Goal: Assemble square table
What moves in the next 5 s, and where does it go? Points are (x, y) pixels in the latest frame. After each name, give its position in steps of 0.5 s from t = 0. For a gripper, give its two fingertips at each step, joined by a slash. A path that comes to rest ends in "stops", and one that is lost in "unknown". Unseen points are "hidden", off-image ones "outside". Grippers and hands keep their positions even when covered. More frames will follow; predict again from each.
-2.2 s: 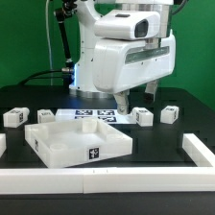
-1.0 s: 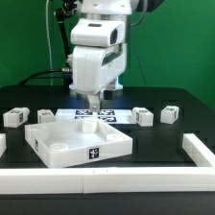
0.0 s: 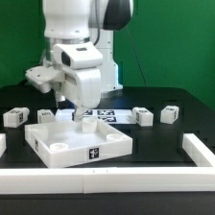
white square tabletop: (77, 141) (77, 141) (77, 141) (77, 141) (81, 142) (84, 144) (93, 150) (106, 154) (120, 156) (140, 155) (147, 155)
gripper: (76, 120)/(63, 110) (70, 125)/(54, 115) (74, 134)/(60, 122) (70, 132)/(62, 126) (66, 130)/(64, 128) (65, 130)/(64, 128) (86, 134)/(85, 133) (92, 138)/(92, 137) (118, 141)/(117, 140) (135, 141)/(134, 140) (137, 141)/(136, 140)

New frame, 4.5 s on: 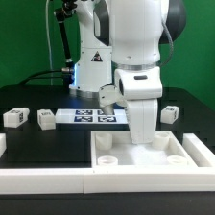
white square tabletop: (140, 155) (147, 155) (150, 155) (152, 155) stops
gripper: (135, 141)/(134, 140) (137, 141)/(136, 140) (147, 142)/(146, 140) (147, 144)/(145, 138) (149, 149)/(144, 134) (149, 149)/(143, 133) (154, 131)/(154, 117) (158, 121)/(169, 110) (155, 115)/(177, 108) (154, 110)/(181, 107) (162, 108)/(190, 110)

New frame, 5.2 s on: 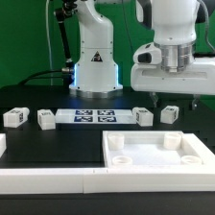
white table leg: (170, 115) (170, 115) (170, 115) (169, 114) (170, 114) (171, 114) (172, 115) (170, 109) (164, 92) (159, 75) (153, 54)
gripper: (162, 107)/(190, 109) (155, 110)/(180, 112) (165, 108)/(191, 111) (164, 109)/(190, 112) (161, 109)/(187, 113) (162, 111)/(186, 115) (168, 112)/(179, 114) (168, 112)/(179, 114) (161, 87)/(173, 88) (155, 74)/(167, 74) (144, 47)/(158, 46)

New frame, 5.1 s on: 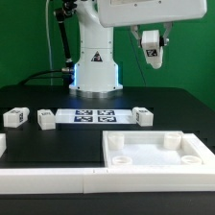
white table leg: (152, 48) (149, 69) (191, 70) (182, 38) (180, 32) (197, 43) (198, 68) (197, 82) (197, 92) (200, 102) (204, 111)
gripper: (146, 47)/(160, 46) (140, 64)/(155, 65) (185, 71)/(201, 69) (173, 36)/(190, 33) (178, 37)/(197, 34) (189, 43)/(207, 39) (191, 67)/(209, 65) (188, 78)/(206, 76) (187, 87)/(205, 86) (190, 98)/(207, 96) (196, 107)/(213, 106)

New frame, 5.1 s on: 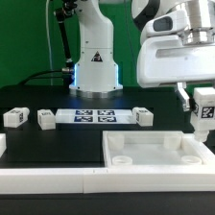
white table leg: (204, 113) (200, 111) (197, 116) (193, 124) (195, 132) (197, 138) (196, 140) stops
gripper: (194, 110)/(211, 109) (190, 108)/(208, 108) (187, 113)/(204, 112) (182, 121)/(199, 121) (185, 128)/(202, 127) (188, 132)/(205, 131) (186, 136)/(203, 136) (177, 137)/(212, 136) (175, 137)/(213, 136) (171, 135)/(211, 134) (166, 132)/(206, 133)

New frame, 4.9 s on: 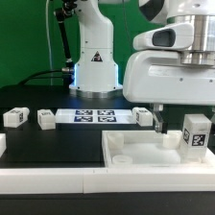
gripper: (166, 134)/(206, 135) (174, 133)/(213, 134) (179, 134)/(213, 135) (188, 135)/(207, 137) (185, 133)/(202, 136) (187, 134)/(196, 135) (184, 133)/(202, 136) (176, 132)/(213, 135) (176, 131)/outside (186, 132)/(206, 132) (182, 131)/(193, 134)

